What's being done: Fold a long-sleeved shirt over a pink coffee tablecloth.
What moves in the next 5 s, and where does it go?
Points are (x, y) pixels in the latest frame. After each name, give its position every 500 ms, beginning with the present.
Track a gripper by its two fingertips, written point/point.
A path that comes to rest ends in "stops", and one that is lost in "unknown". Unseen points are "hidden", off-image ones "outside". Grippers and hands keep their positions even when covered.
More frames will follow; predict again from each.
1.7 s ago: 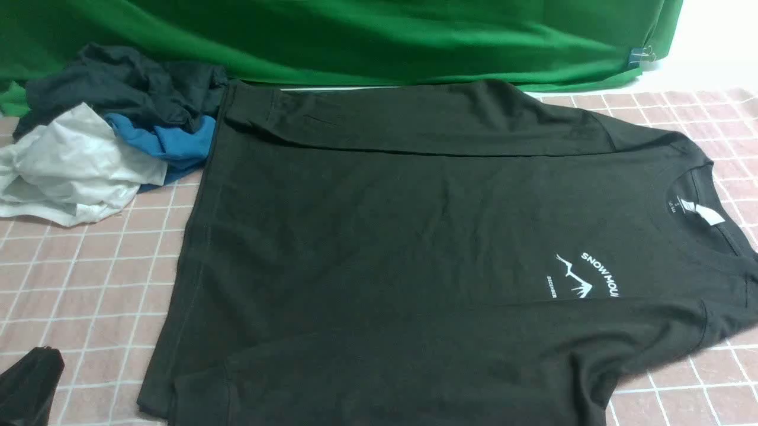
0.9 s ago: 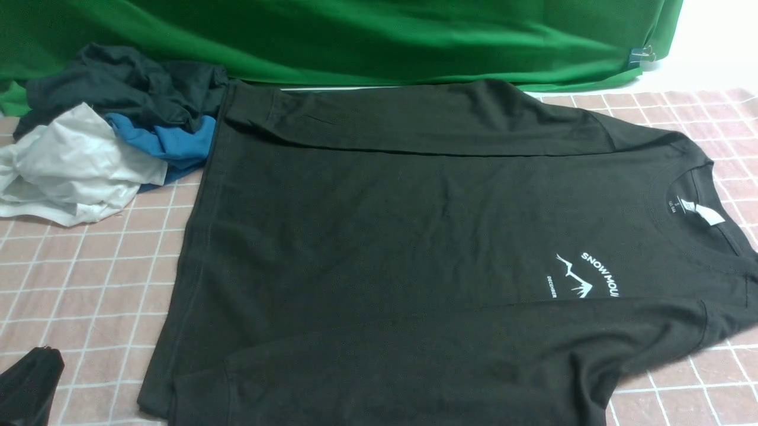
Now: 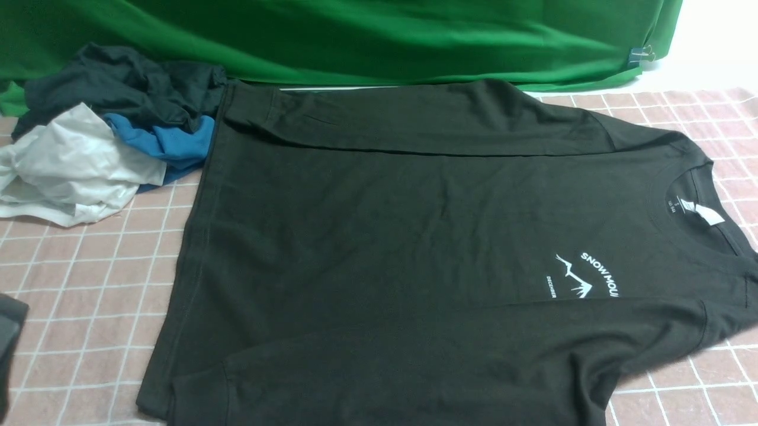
robot's left gripper: (7, 310)/(8, 309) (153, 378)/(156, 378) (243, 382)/(244, 383) (200, 360)/(201, 361) (173, 364)/(202, 382) (181, 383)/(199, 394) (187, 389)/(190, 391) (183, 297)/(186, 298) (194, 244)/(196, 245) (193, 237)/(196, 238) (157, 241)/(203, 253)
robot's right gripper: outside outside outside (721, 407)/(739, 382) (701, 413)/(716, 384) (700, 413)/(716, 383) (700, 413)/(716, 383) (712, 377)/(732, 353) (714, 371)/(735, 348) (714, 370)/(735, 349) (698, 392)/(735, 364)

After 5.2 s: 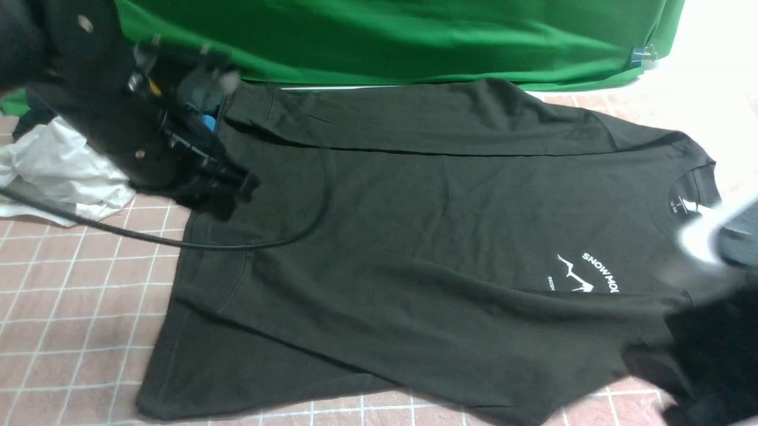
robot's left gripper: (202, 204)/(225, 212) (214, 257)/(216, 258) (201, 323)/(203, 324) (202, 310)/(204, 312) (202, 309)/(204, 311) (202, 309)/(204, 311) (202, 310)/(204, 311) (203, 315)/(204, 316) (204, 316)/(205, 318) (204, 320)/(205, 322) (202, 324)/(203, 325)
robot's right gripper: (645, 355)/(682, 324) (582, 266)/(607, 252) (533, 334)/(555, 318) (545, 275)/(567, 261) (537, 321)/(561, 301) (539, 311)/(566, 285) (543, 310)/(554, 297) (543, 312)/(564, 286) (556, 315)/(562, 308) (561, 288)/(562, 285) (562, 257)/(565, 255)

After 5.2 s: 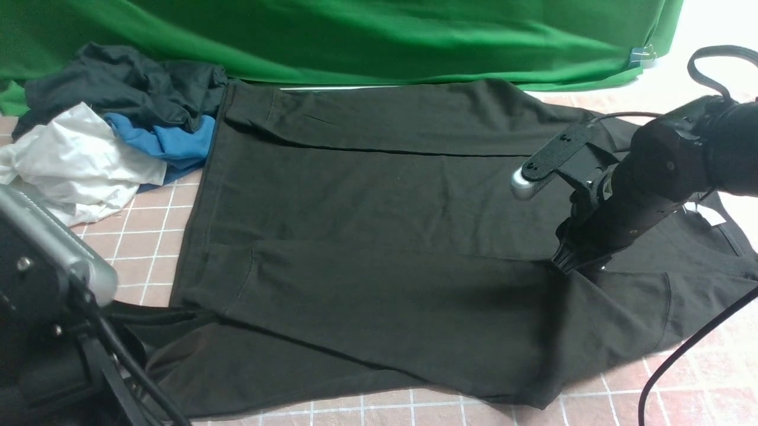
robot's left gripper: (200, 326)/(201, 328) (232, 271)/(233, 272) (208, 243)/(212, 244) (202, 236)/(228, 246) (219, 250)/(229, 253) (224, 247)/(226, 248) (213, 180)/(216, 181) (200, 172)/(229, 182) (227, 93)/(240, 104) (244, 95)/(252, 123) (253, 106)/(256, 129)
robot's right gripper: (569, 256)/(582, 243) (630, 236)/(646, 225) (668, 285)/(684, 272) (623, 273)/(641, 261) (618, 263)/(637, 249) (617, 263)/(638, 249) (612, 249)/(633, 235) (620, 252)/(647, 233) (652, 241)/(683, 217) (657, 239)/(685, 211) (656, 236)/(685, 210)

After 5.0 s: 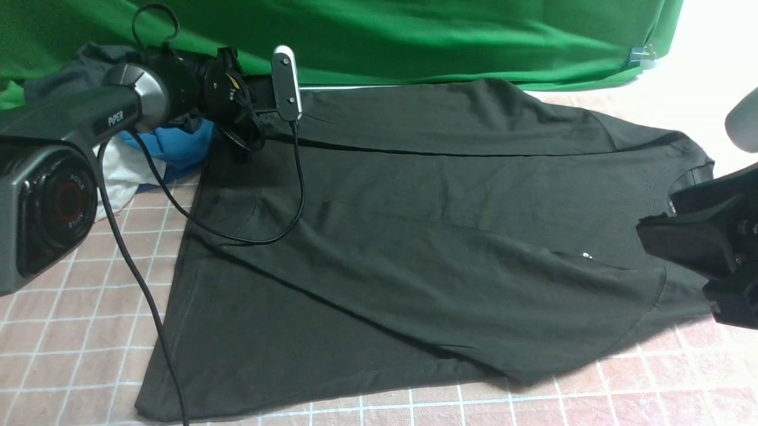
robot's left gripper: (253, 106)/(256, 130) (254, 130)/(254, 131) (253, 122)/(253, 124) (260, 112)/(262, 141) (259, 119)/(260, 127) (244, 124)/(244, 127) (239, 162)/(239, 165) (209, 198)/(211, 212) (181, 226)/(215, 254) (138, 403)/(168, 414) (125, 401)/(173, 400)
robot's right gripper: (656, 238)/(685, 211) (652, 225)/(681, 199) (652, 228)/(683, 203) (652, 227)/(683, 203) (652, 226)/(683, 204) (656, 228)/(681, 209) (665, 250)/(689, 231) (671, 263)/(695, 244) (684, 290)/(707, 269) (670, 318)/(692, 297) (632, 305)/(653, 287)

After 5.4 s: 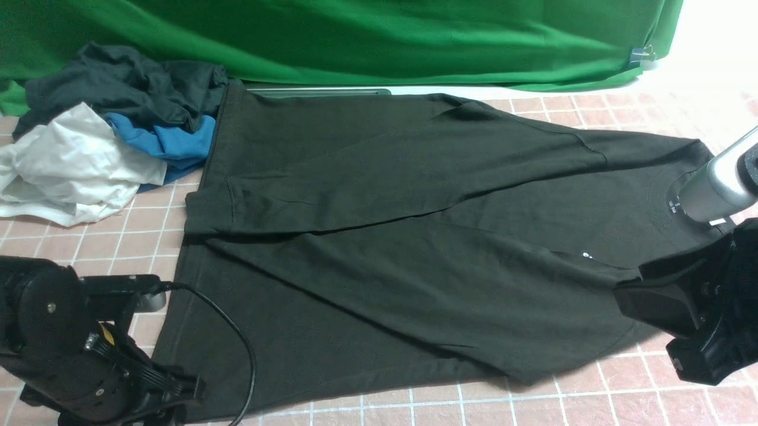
black long-sleeved shirt: (423, 248) (422, 251) (420, 253) (419, 254) (419, 254) (418, 253) (420, 265) (428, 298) (431, 291) (431, 258) (431, 224)
robot's left gripper: (131, 420)/(177, 420) (150, 412)/(164, 412) (141, 387)/(146, 387) (108, 388)/(114, 389) (110, 385)/(116, 386) (111, 386)/(116, 387) (111, 386)/(116, 387) (79, 416)/(85, 417) (80, 343)/(86, 344) (156, 219)/(160, 219) (175, 160)/(179, 160)
robot's right gripper: (630, 302)/(652, 283) (629, 299)/(650, 280) (648, 297)/(669, 279) (609, 381)/(626, 338) (608, 366)/(615, 318) (614, 344)/(619, 321) (615, 337)/(618, 320) (666, 386)/(669, 382) (674, 336)/(678, 333) (614, 183)/(618, 181) (577, 163)/(580, 162)

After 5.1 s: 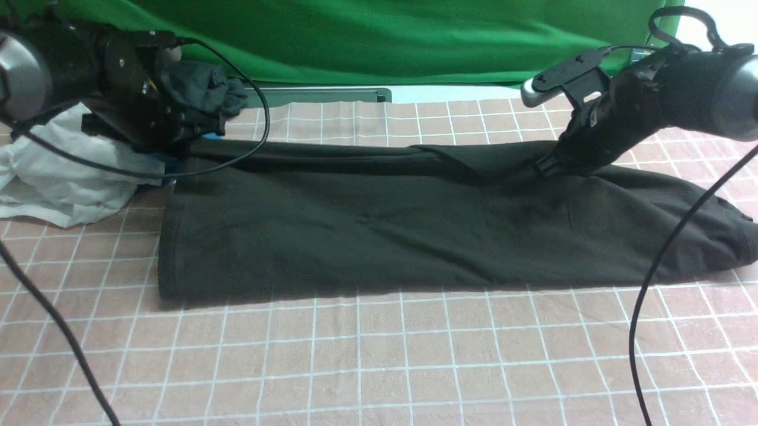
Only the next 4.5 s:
robot's left gripper: (177, 150)/(180, 150) (180, 147)/(204, 150) (186, 92)/(194, 93) (309, 160)/(310, 161) (324, 194)/(325, 195) (324, 152)/(325, 152) (285, 67)/(286, 67) (263, 132)/(264, 133) (299, 89)/(301, 90) (245, 213)/(246, 215)
robot's right gripper: (571, 161)/(574, 160) (558, 155)/(589, 140) (501, 180)/(502, 179) (489, 123)/(492, 122) (582, 89)/(587, 88) (677, 159)/(685, 158) (690, 201)/(715, 201) (717, 252)/(736, 253) (724, 182)/outside (698, 213)/(746, 217)

